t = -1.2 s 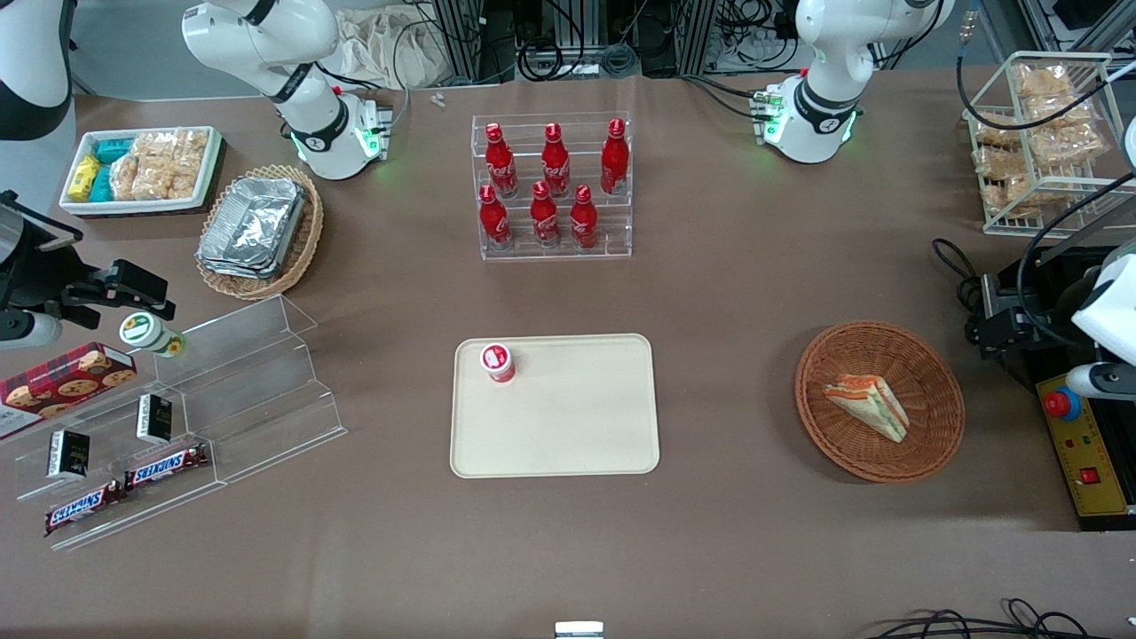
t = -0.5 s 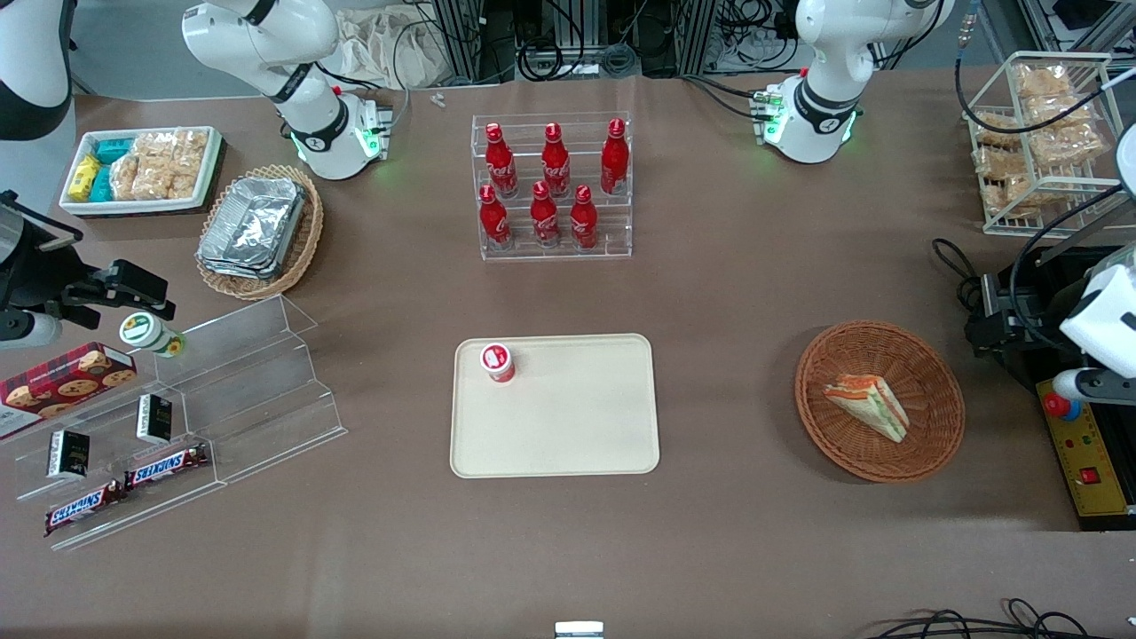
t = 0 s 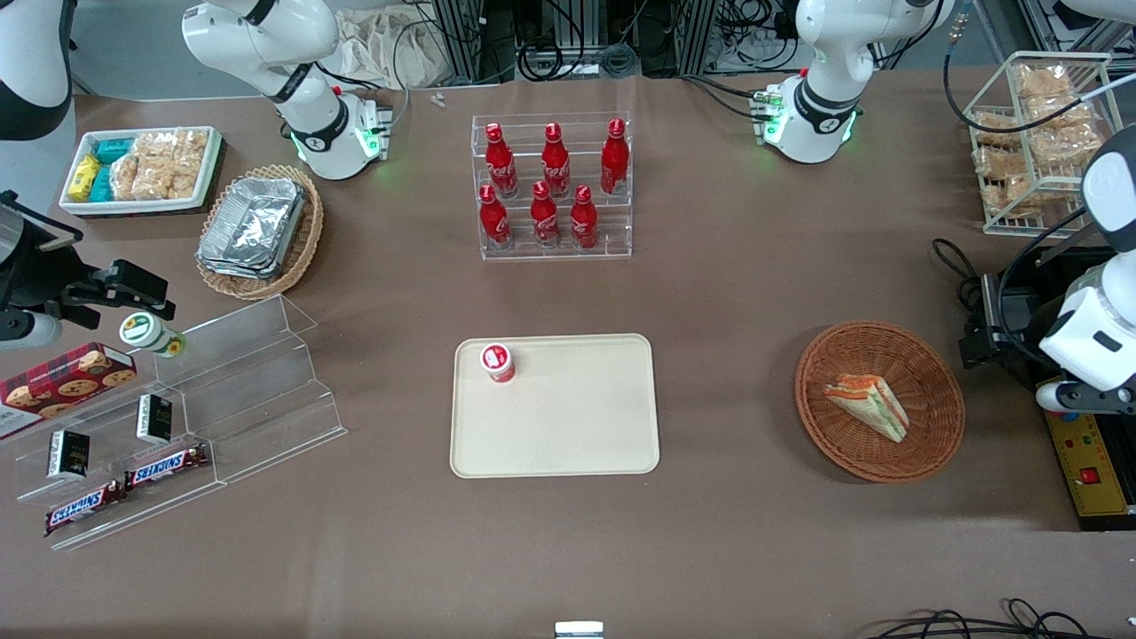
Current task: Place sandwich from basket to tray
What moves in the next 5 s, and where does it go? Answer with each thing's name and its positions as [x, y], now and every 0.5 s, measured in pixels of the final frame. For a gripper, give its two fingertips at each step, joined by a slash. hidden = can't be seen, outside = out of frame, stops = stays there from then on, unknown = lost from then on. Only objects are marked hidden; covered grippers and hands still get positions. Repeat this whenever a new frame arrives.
wrapped triangular sandwich: [868, 405] [868, 405] [868, 405] [868, 405] [868, 405] [880, 388] [899, 347] [873, 311] [741, 325] [652, 378] [636, 388]
gripper: [963, 365]/[1033, 366] [935, 390]/[989, 371] [898, 416]/[932, 380] [878, 427]/[903, 389] [872, 423]/[893, 392] [886, 406]/[891, 396] [926, 349]/[932, 342] [885, 317]/[895, 312] [725, 318]/[735, 318] [634, 371]/[643, 372] [618, 392]/[626, 393]

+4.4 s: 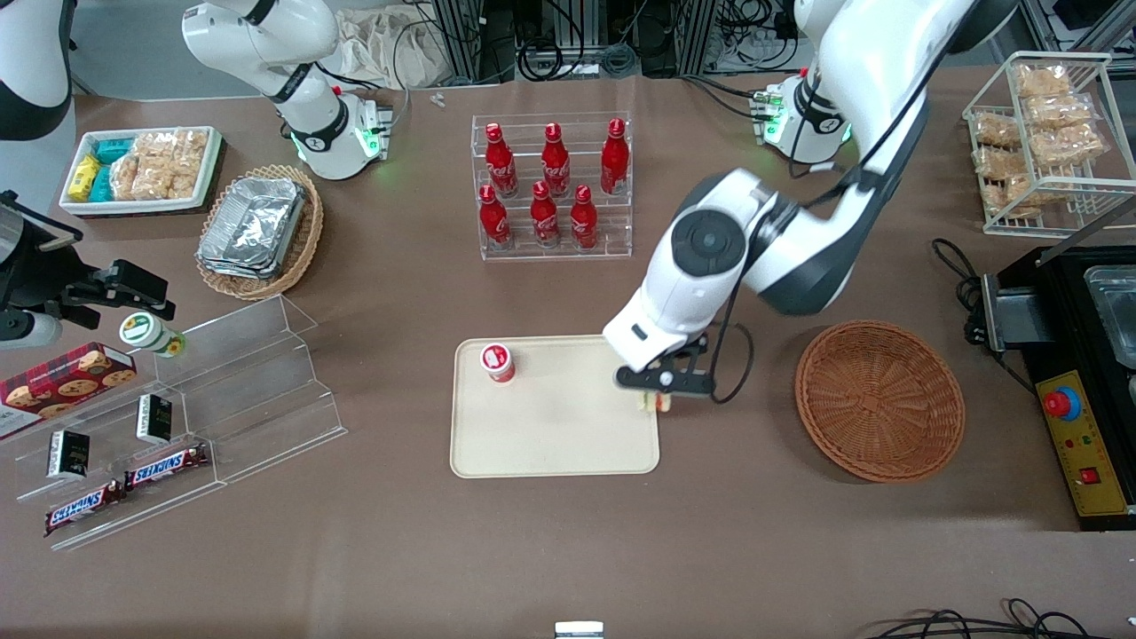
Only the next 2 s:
wrapped triangular sandwich: [655, 376] [639, 386] [623, 396] stops
gripper: [643, 361]/[652, 361] [619, 391]/[627, 392] [609, 392]/[630, 395] [632, 370]/[686, 374] [761, 335]/[829, 339]

